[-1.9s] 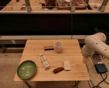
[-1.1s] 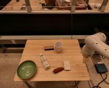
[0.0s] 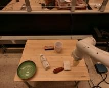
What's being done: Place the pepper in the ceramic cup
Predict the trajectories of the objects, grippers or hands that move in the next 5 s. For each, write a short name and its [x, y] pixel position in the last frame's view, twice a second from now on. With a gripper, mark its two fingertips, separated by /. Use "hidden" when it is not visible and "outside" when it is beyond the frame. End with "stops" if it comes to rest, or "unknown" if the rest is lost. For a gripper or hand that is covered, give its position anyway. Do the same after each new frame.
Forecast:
dark red pepper: [58, 70] [58, 70] [58, 70] [58, 70] [58, 70] [58, 70] [58, 70] [59, 68] [60, 65] [60, 63] [61, 60]
robot's right gripper: [73, 65]/[71, 55] [71, 66]/[68, 56] [67, 68]/[65, 58] [65, 69]/[62, 59] [63, 70]/[61, 60] [62, 70]/[60, 61] [62, 70]/[60, 61] [62, 70]/[59, 61] [60, 72]/[58, 63] [60, 74]/[57, 64] [59, 73]/[57, 67]

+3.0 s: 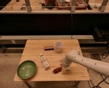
dark red pepper: [58, 70] [59, 68] [60, 65] [60, 63] [61, 60] [62, 58] [62, 55] [63, 53] [64, 50] [64, 48] [64, 47]
robot's right gripper: [62, 70]/[60, 61] [62, 70]/[59, 61] [60, 72]/[58, 63] [60, 74]/[57, 64] [59, 73]/[57, 67] [59, 71]/[57, 68] [60, 68]/[59, 65] [64, 61]/[63, 58] [66, 52]/[65, 49] [66, 49]/[65, 46] [65, 44]/[64, 41]

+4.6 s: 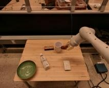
dark red pepper: [65, 47] [64, 47] [63, 46] [63, 45] [62, 45] [61, 44] [61, 44] [60, 43] [60, 42] [59, 42] [58, 41]
robot's right gripper: [66, 48]/[66, 45] [64, 44]/[63, 41] [62, 42]/[62, 39] [61, 42]/[61, 38] [61, 41]/[61, 37] [60, 41]/[60, 38] [60, 42]/[60, 37] [59, 41]/[59, 39] [59, 42]/[59, 38] [59, 43]/[59, 38] [60, 43]/[60, 38]

